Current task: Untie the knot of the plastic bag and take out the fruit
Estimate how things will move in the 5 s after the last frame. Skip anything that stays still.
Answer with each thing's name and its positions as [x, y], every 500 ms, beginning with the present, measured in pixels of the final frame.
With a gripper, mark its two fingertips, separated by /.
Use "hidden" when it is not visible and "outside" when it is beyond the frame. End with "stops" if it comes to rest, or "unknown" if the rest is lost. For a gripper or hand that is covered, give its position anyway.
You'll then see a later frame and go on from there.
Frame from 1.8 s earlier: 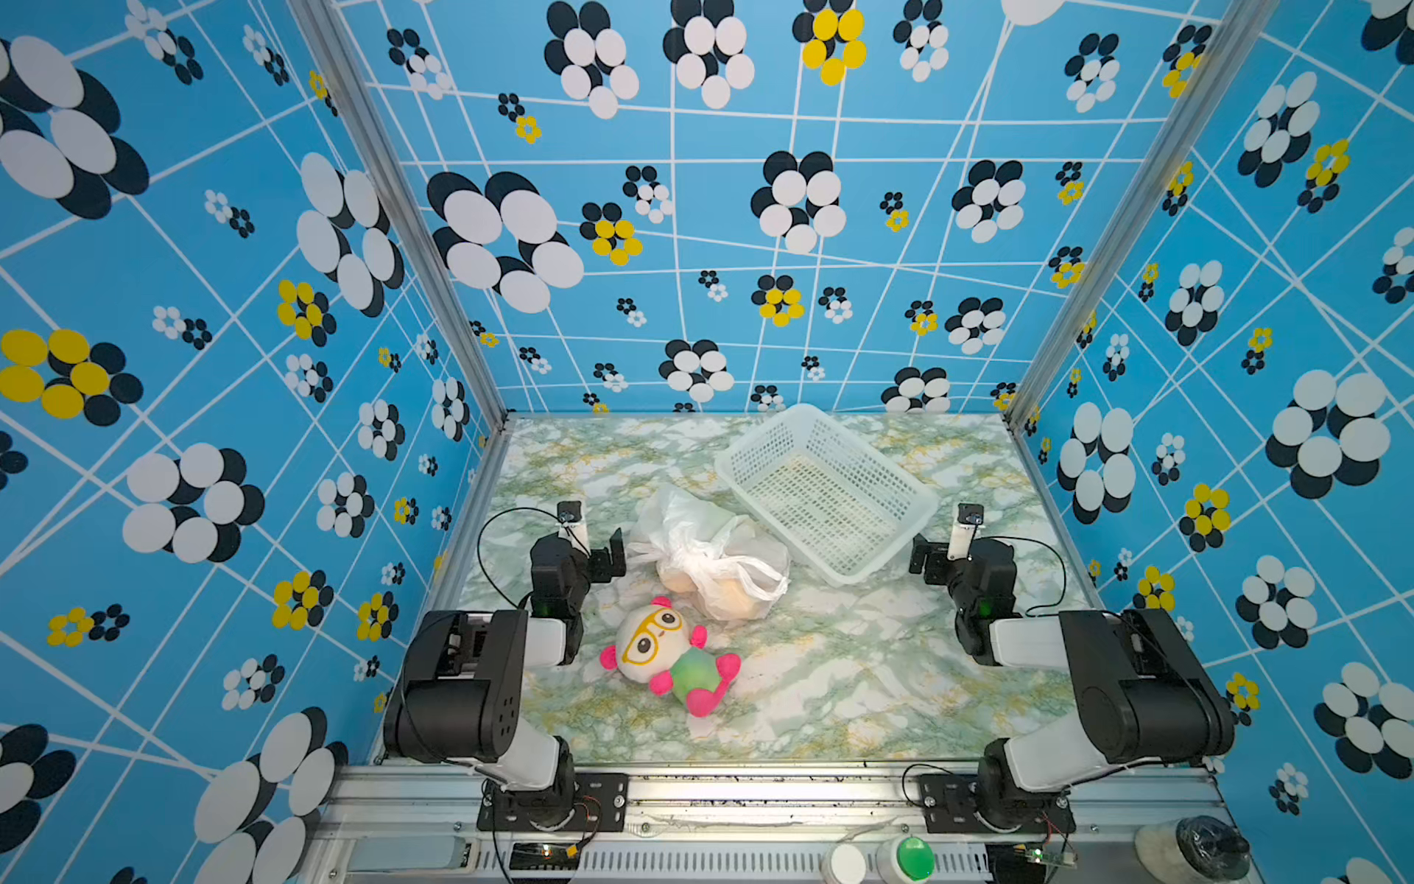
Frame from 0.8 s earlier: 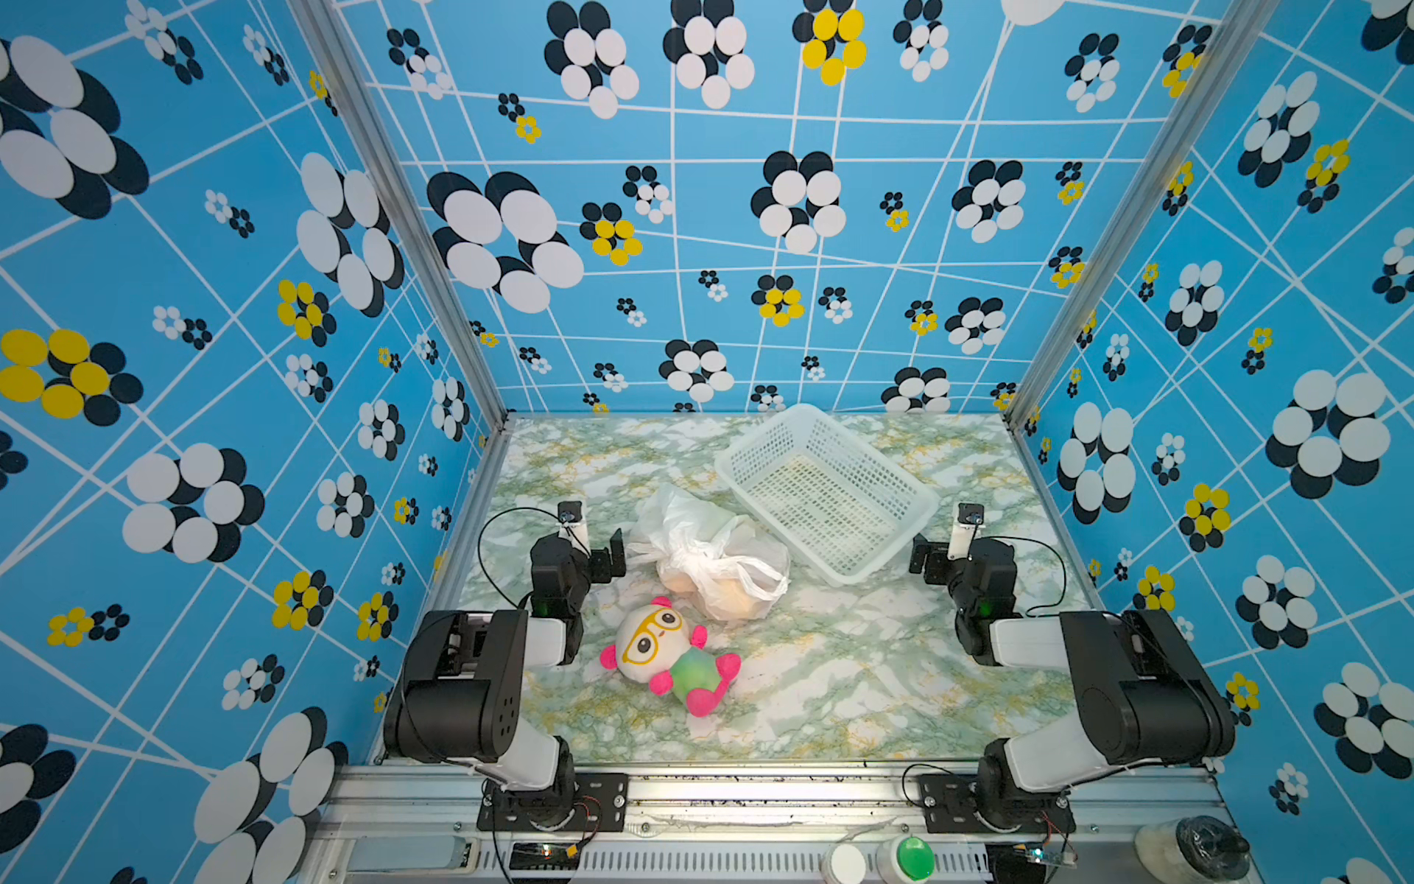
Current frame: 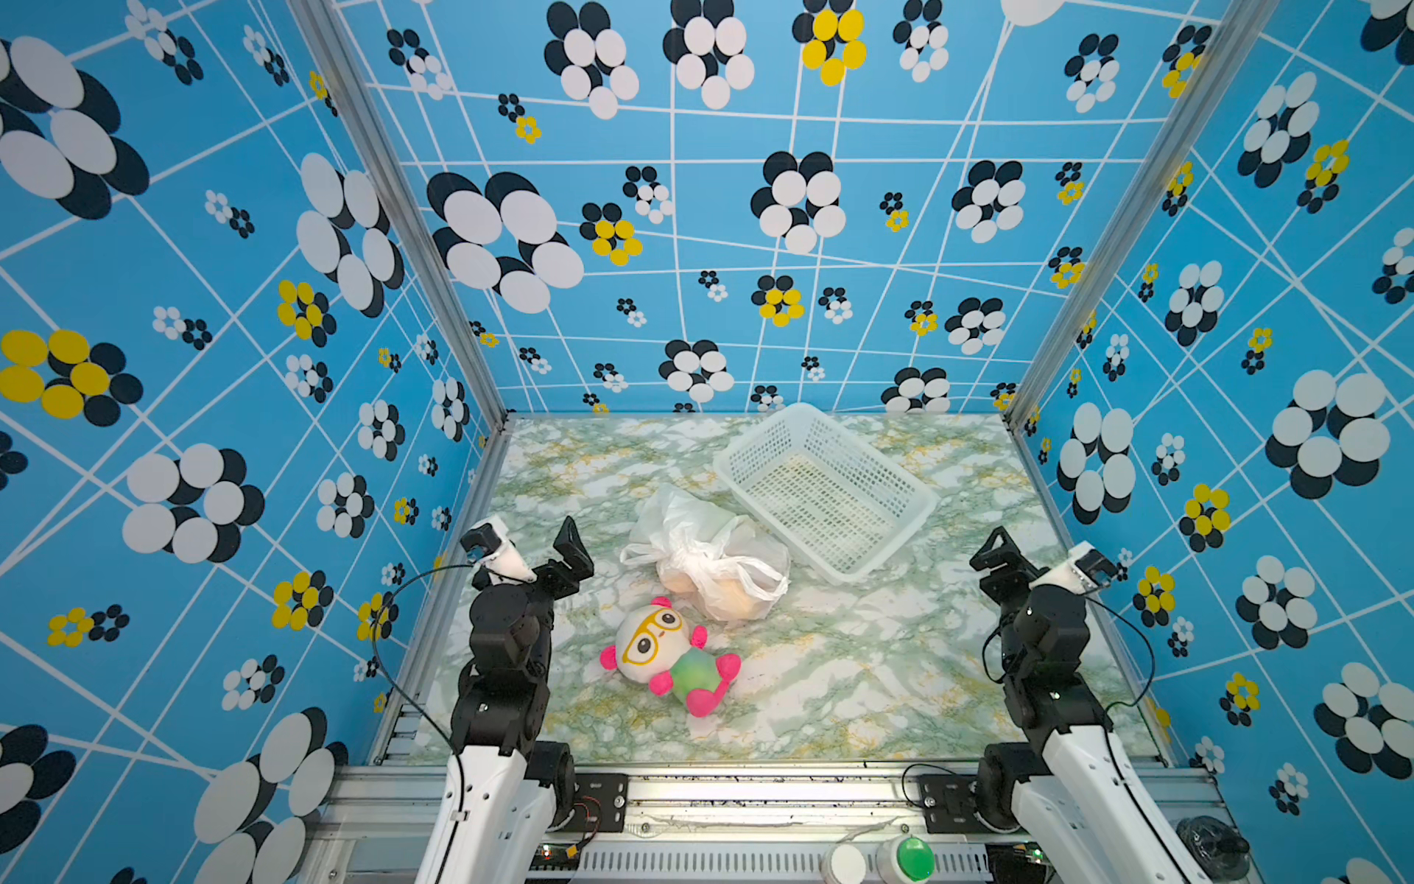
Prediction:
robot's left gripper: [513, 538]/[570, 519] [523, 550]/[577, 529] [527, 522]/[576, 503] [570, 581]/[607, 558] [580, 567]/[611, 545] [580, 559]/[610, 538] [624, 560]/[655, 544] [653, 555]/[682, 534] [665, 546]/[696, 524] [673, 543]/[696, 528] [663, 532]/[663, 532]
robot's right gripper: [998, 530]/[1041, 567] [894, 485]/[938, 498] [790, 514]/[833, 498] [704, 573]/[734, 547] [676, 597]/[704, 566] [693, 578]/[702, 569] [714, 582]/[715, 581] [705, 587]/[705, 586] [703, 589]/[704, 589] [704, 586]/[704, 585] [709, 578]/[710, 578]

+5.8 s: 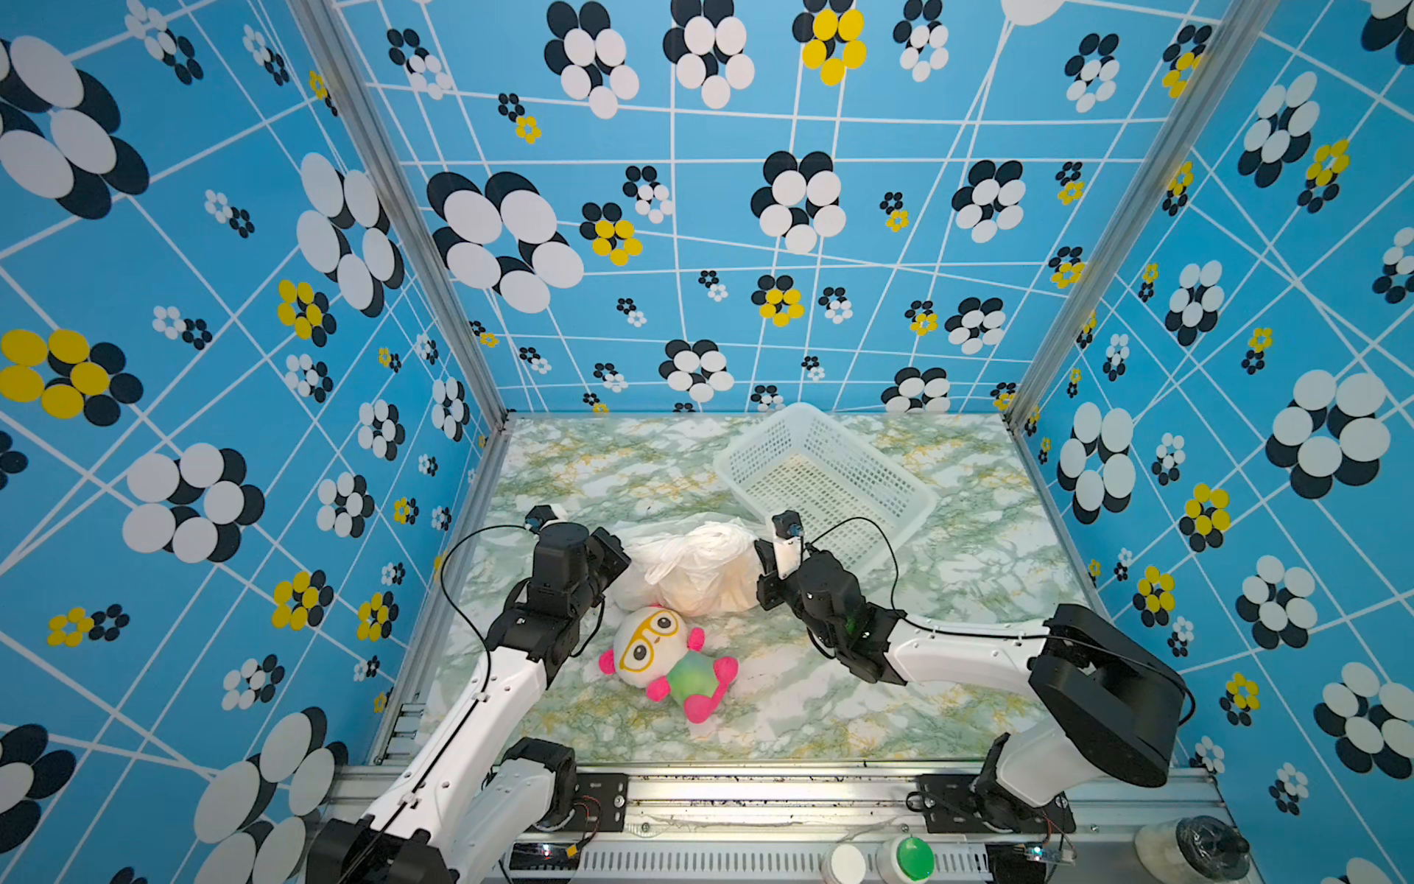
white plastic bag: [692, 568] [696, 562] [699, 555] [702, 551] [701, 555] [703, 557] [705, 557] [710, 556] [692, 529] [658, 486] [619, 453]
robot's left gripper: [616, 536]/[616, 536] [595, 544]/[595, 544] [584, 549]/[584, 549] [584, 543]/[584, 543] [560, 549]/[593, 521] [553, 560]/[599, 547] [617, 557]/[665, 567] [614, 540]/[662, 541] [624, 508]/[624, 508] [575, 400]/[575, 400] [560, 378]/[561, 377]
robot's right gripper: [756, 544]/[757, 543] [782, 538]/[783, 537] [800, 539]/[800, 539] [790, 539]/[806, 538] [766, 529]/[816, 510] [723, 514]/[770, 486] [724, 508]/[771, 482] [720, 498]/[765, 476] [737, 478]/[738, 478] [726, 403]/[727, 403] [692, 361]/[693, 361]

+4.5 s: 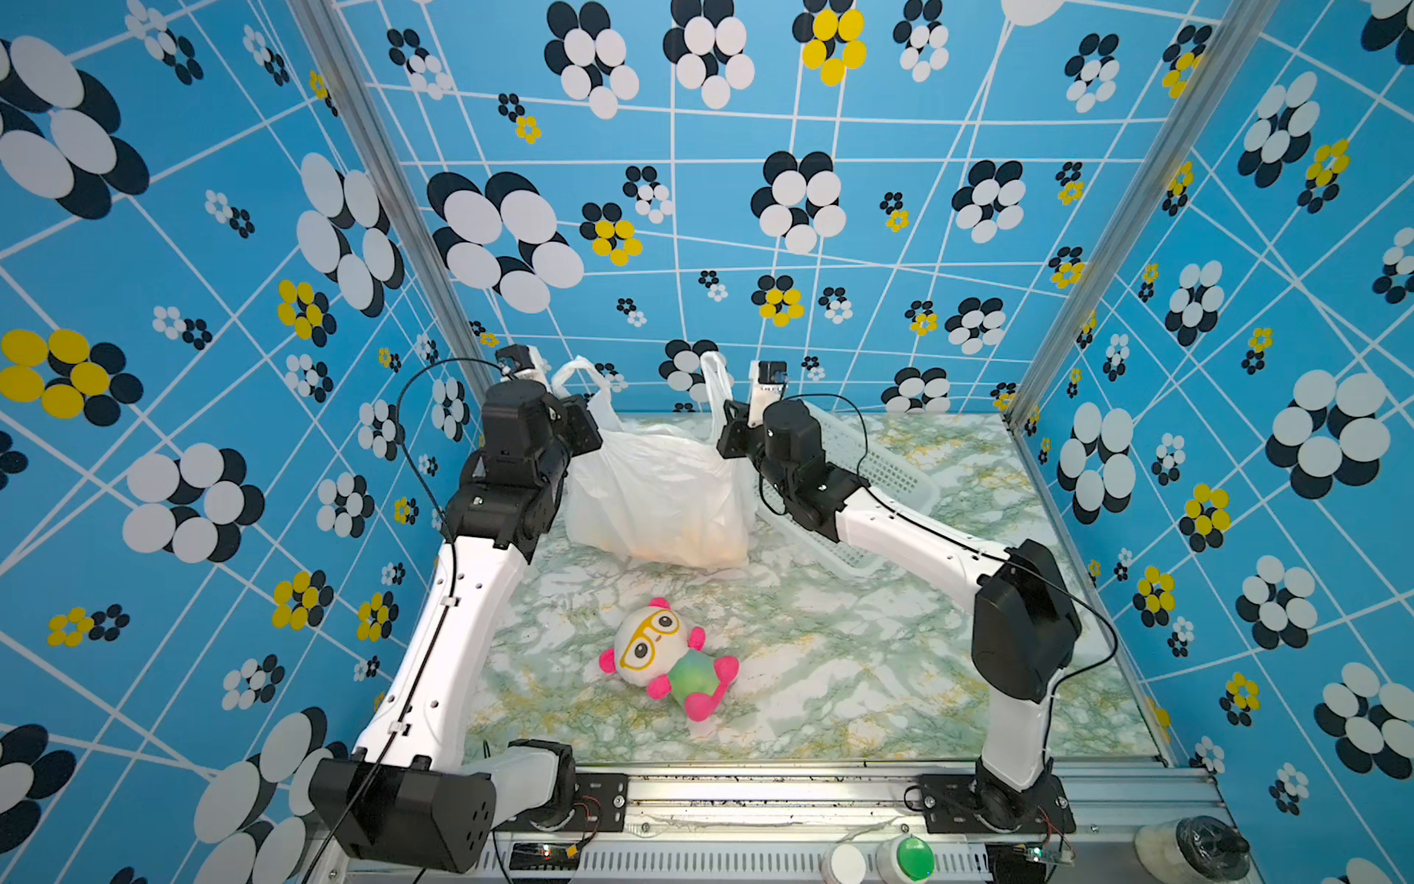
white plastic bag: [658, 486] [619, 453] [633, 510] [632, 510] [631, 511] [630, 513] [630, 517] [629, 519] [627, 519] [624, 519] [622, 505]
robot's left gripper: [575, 400]/[575, 400] [560, 378]/[561, 377] [565, 493]/[580, 487] [488, 432]/[554, 407] [542, 395]/[595, 384] [580, 404]/[629, 403] [587, 437]/[640, 449] [572, 441]/[623, 457] [579, 459]/[624, 481] [573, 469]/[609, 489] [589, 450]/[590, 450]
robot's right gripper: [726, 403]/[727, 403] [692, 361]/[693, 361] [714, 450]/[721, 450] [719, 429]/[749, 424] [664, 477]/[693, 464] [667, 507]/[694, 495] [648, 536]/[672, 527] stops

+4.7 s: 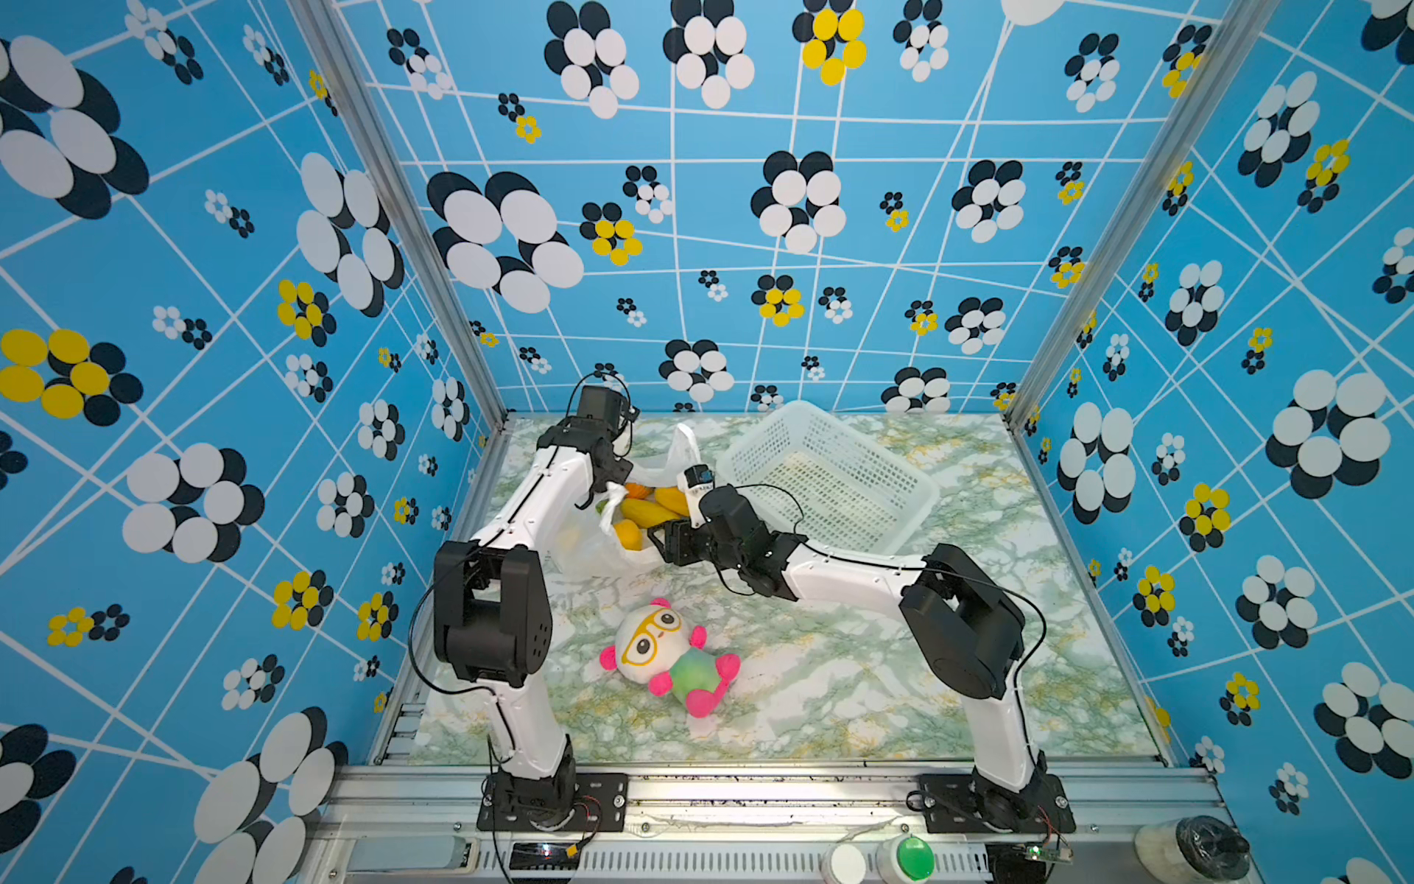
white plastic bag: [623, 519] [621, 495] [622, 476] [638, 487] [649, 510] [646, 507] [650, 477] [650, 488] [652, 501] [658, 510] [659, 514]
yellow-red peach: [636, 497] hidden hidden hidden hidden hidden [678, 484] hidden hidden hidden hidden
oblong orange-yellow fruit: [652, 515] [657, 499] [661, 485] [663, 485] [678, 506] [691, 509] [691, 499] [690, 516] [691, 536] [687, 555] [677, 568]
robot's left gripper: [596, 470]/[598, 471] [586, 417]/[586, 417] [592, 358]/[592, 358] [629, 417]/[629, 417] [646, 442]/[646, 442] [640, 443]/[640, 443] [635, 336]/[635, 336] [664, 427]/[664, 427] [646, 488]/[646, 488] [628, 507]/[628, 507] [613, 509]/[613, 509]
robot's right gripper: [648, 532]/[673, 527] [629, 518]/[660, 510] [636, 511]/[675, 498] [641, 508]/[683, 496] [673, 517]/[711, 510] [710, 487]/[739, 482] [711, 478]/[743, 472] [715, 480]/[749, 475] [713, 548]/[745, 525] [706, 585]/[731, 558] [682, 586]/[703, 562]

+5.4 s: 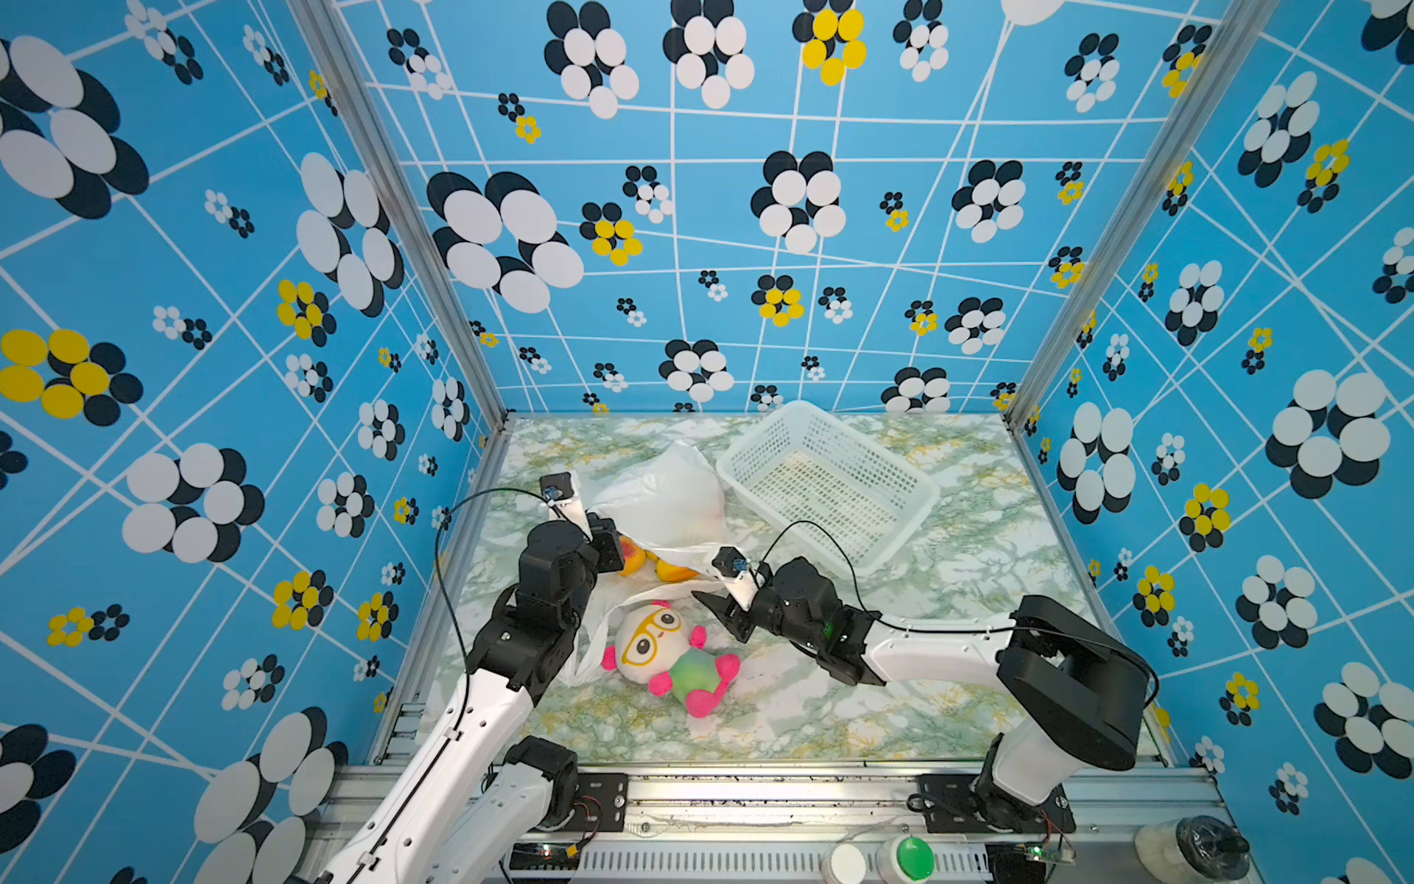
white plastic bag: [652, 519] [652, 522] [650, 521] [646, 520] [635, 525] [626, 526] [621, 531] [627, 526] [636, 511] [647, 499] [647, 499]
robot's left gripper: [599, 506]/[599, 506] [610, 509]/[610, 509] [611, 501]/[611, 501] [597, 483]/[597, 483] [598, 437]/[598, 437] [598, 439]/[598, 438] [609, 447]/[609, 447] [608, 446]/[608, 446] [619, 443]/[619, 443] stops
robot's right gripper: [693, 594]/[707, 572] [640, 583]/[650, 568] [642, 582]/[658, 567] [639, 579]/[665, 557] [628, 554]/[660, 531] [604, 571]/[642, 538] [597, 595]/[633, 559] [577, 592]/[612, 556] [605, 533]/[633, 521] [618, 527]/[652, 515] [623, 526]/[649, 517]

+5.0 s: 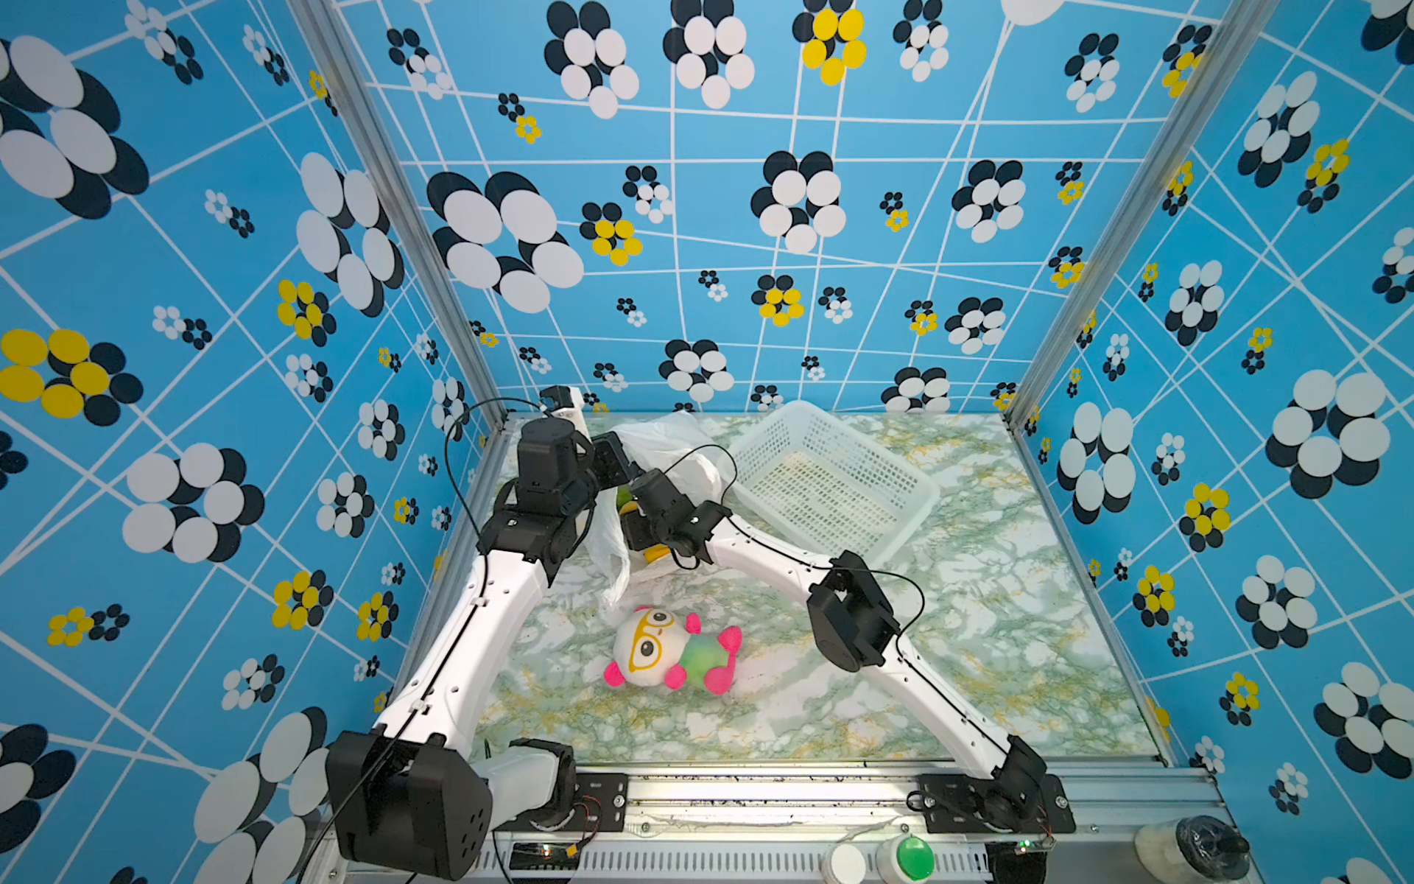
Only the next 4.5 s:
yellow-red peach: hidden [661, 531] [709, 513] [799, 480] [870, 471] hidden hidden hidden [873, 499] [873, 499]
robot's right gripper: [623, 526]/[649, 517] [650, 548]/[675, 535] [688, 526]/[714, 511] [795, 480]/[826, 477] [865, 483]/[893, 489] [857, 481]/[884, 485] [851, 485]/[894, 496] [779, 488]/[815, 478] [687, 588]/[704, 566] [671, 569]/[693, 552]

